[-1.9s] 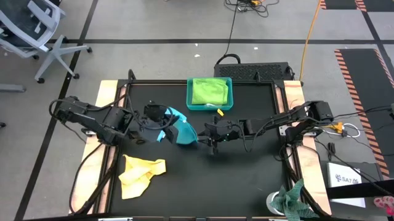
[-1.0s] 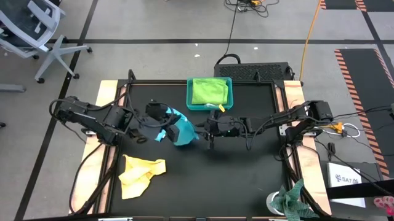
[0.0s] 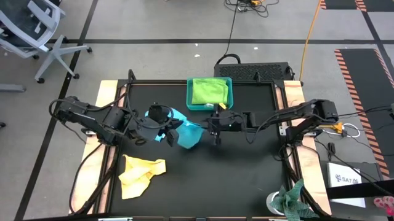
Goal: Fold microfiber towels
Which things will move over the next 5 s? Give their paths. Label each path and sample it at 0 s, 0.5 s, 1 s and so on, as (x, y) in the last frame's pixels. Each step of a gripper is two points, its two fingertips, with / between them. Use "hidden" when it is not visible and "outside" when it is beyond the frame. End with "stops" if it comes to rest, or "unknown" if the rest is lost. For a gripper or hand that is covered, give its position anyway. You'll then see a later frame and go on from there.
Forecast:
teal microfiber towel: (189, 134) (189, 136) (189, 137) (189, 137) (188, 135) (188, 135) (188, 135) (187, 135) (191, 137) (208, 127) (212, 123)
robot's right gripper: (202, 126)/(202, 121) (202, 125)/(202, 120) (204, 132)/(204, 127) (201, 132)/(202, 127) (201, 134)/(201, 129) (200, 135)/(200, 130) (197, 135)/(198, 130) (198, 135)/(198, 131) (203, 131)/(203, 131) (225, 106)/(225, 106) (234, 103)/(234, 103)

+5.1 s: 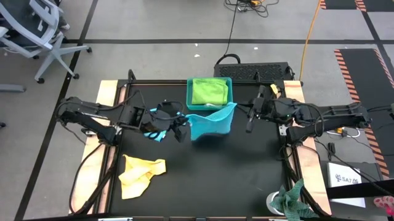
teal microfiber towel: (212, 123) (211, 117) (214, 106) (212, 113) (214, 128) (214, 143) (214, 128) (222, 108) (221, 112) (220, 113) (216, 111)
robot's left gripper: (189, 119)/(189, 119) (187, 106)/(187, 106) (189, 96)/(189, 96) (188, 103)/(188, 103) (189, 134)/(189, 135) (195, 153)/(195, 153) (204, 108)/(204, 108) (195, 89)/(195, 89) (193, 97)/(193, 97) (191, 100)/(191, 100) (189, 96)/(189, 96)
robot's right gripper: (235, 103)/(235, 103) (243, 101)/(243, 101) (245, 92)/(245, 92) (245, 108)/(245, 108) (244, 137)/(244, 137) (240, 158)/(240, 158) (247, 124)/(247, 124) (257, 97)/(257, 97) (255, 103)/(255, 103) (256, 101)/(256, 101) (256, 96)/(256, 96)

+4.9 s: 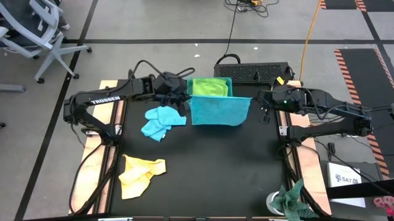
teal microfiber towel: (219, 110) (202, 113) (202, 117) (203, 121) (200, 133) (197, 144) (196, 151) (195, 154) stops
robot's left gripper: (190, 97)/(190, 97) (187, 98)/(187, 98) (189, 103)/(189, 103) (191, 115)/(191, 115) (191, 132)/(191, 132) (189, 137)/(190, 137) (187, 146)/(187, 146) (188, 145)/(188, 145) stops
robot's right gripper: (255, 98)/(255, 98) (259, 100)/(259, 100) (238, 124)/(238, 124) (223, 131)/(223, 131) (215, 135)/(216, 132) (213, 141)/(213, 139) (205, 133)/(204, 130) (203, 139)/(202, 136) (203, 143)/(202, 140) (202, 150)/(201, 148) (200, 141)/(200, 141)

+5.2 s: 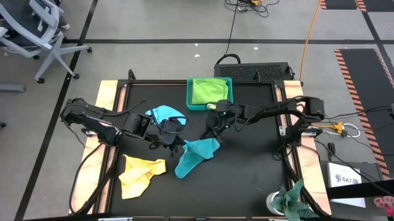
teal microfiber towel: (196, 155) (189, 159) (189, 158) (189, 158) (188, 158) (188, 158) (187, 160) (187, 160) (188, 160) (198, 147) (209, 128)
robot's left gripper: (186, 143)/(186, 144) (177, 155)/(177, 155) (178, 158)/(178, 158) (179, 155)/(179, 155) (180, 155)/(180, 155) (181, 155)/(181, 155) (181, 154)/(181, 155) (182, 154)/(182, 154) (182, 154)/(182, 154) (186, 137)/(186, 137) (201, 104)/(201, 104)
robot's right gripper: (200, 139)/(200, 139) (199, 146)/(198, 144) (209, 153)/(208, 149) (209, 156)/(208, 153) (204, 158)/(203, 155) (204, 153)/(203, 149) (202, 156)/(202, 153) (199, 155)/(199, 152) (198, 151)/(198, 151) (212, 122)/(212, 122) (233, 102)/(233, 102)

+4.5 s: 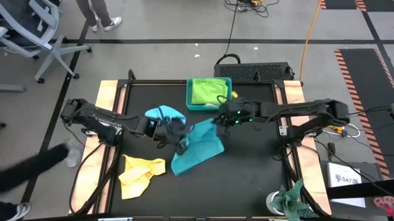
teal microfiber towel: (198, 147) (209, 128) (221, 110) (221, 107) (220, 120) (221, 135) (221, 129) (221, 111) (222, 116) (222, 136) (223, 144)
robot's left gripper: (186, 137)/(186, 137) (201, 104)/(201, 104) (199, 100)/(199, 100) (197, 97)/(197, 97) (193, 117)/(193, 117) (198, 143)/(198, 143) (200, 144)/(200, 144) (190, 96)/(190, 96) (191, 111)/(191, 111) (194, 149)/(194, 149) (197, 165)/(197, 165)
robot's right gripper: (212, 122)/(212, 122) (233, 102)/(233, 102) (245, 90)/(245, 90) (248, 90)/(248, 90) (250, 118)/(250, 118) (246, 143)/(246, 143) (243, 148)/(243, 148) (251, 100)/(251, 100) (252, 110)/(252, 110) (248, 139)/(248, 139) (247, 164)/(247, 164)

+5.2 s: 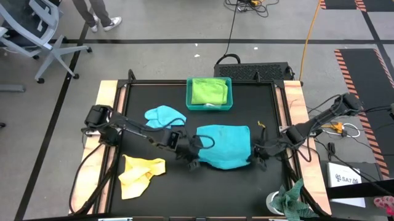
teal microfiber towel: (223, 146) (223, 140) (223, 138) (223, 138) (222, 137) (221, 137) (221, 136) (221, 137) (220, 143) (220, 149) (220, 149)
robot's left gripper: (199, 158)/(199, 158) (200, 132)/(200, 132) (198, 129)/(198, 129) (197, 131)/(197, 131) (197, 124)/(198, 125) (198, 123)/(200, 125) (203, 141)/(204, 144) (200, 145)/(201, 148) (198, 155)/(200, 157) (198, 158)/(200, 161) (199, 142)/(201, 144)
robot's right gripper: (247, 161)/(247, 161) (247, 139)/(247, 139) (247, 129)/(247, 129) (248, 132)/(248, 132) (246, 131)/(247, 130) (239, 126)/(242, 122) (240, 142)/(241, 140) (241, 149)/(241, 149) (244, 156)/(244, 156) (244, 160)/(244, 160) (240, 151)/(240, 150)

